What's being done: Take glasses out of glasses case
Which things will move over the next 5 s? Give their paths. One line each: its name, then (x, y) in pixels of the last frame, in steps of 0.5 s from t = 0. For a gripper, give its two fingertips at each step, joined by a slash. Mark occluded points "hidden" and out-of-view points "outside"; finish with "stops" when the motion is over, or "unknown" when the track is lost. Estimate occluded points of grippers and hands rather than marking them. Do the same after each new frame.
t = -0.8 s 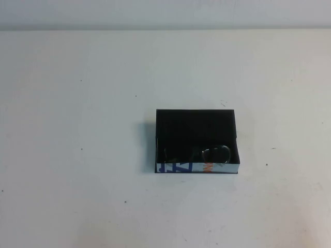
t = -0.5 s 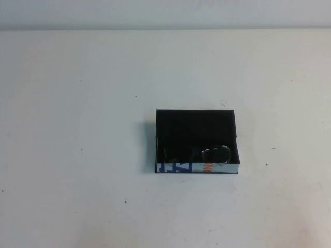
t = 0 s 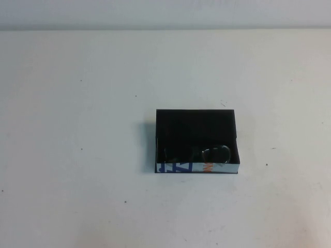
black-framed glasses: (197, 154) (197, 154) (197, 154) (197, 154) (197, 154) (198, 159) (198, 161) (198, 160) (198, 160) (216, 125) (258, 132)
black robot gripper: outside outside outside outside (289, 151)/(318, 173) (241, 165)/(267, 173) (212, 167)/(233, 168) (200, 164)/(214, 165) (200, 163)/(211, 166) (211, 125)/(219, 129) (250, 127)/(257, 132)

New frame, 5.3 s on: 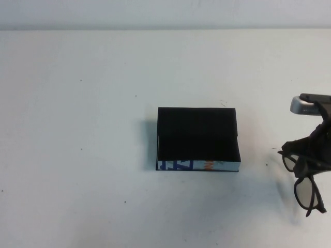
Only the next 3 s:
black-framed glasses: (303, 182) (294, 177) stops
black robot gripper: (296, 173)/(302, 177) (285, 172)/(299, 175) outside outside outside outside outside

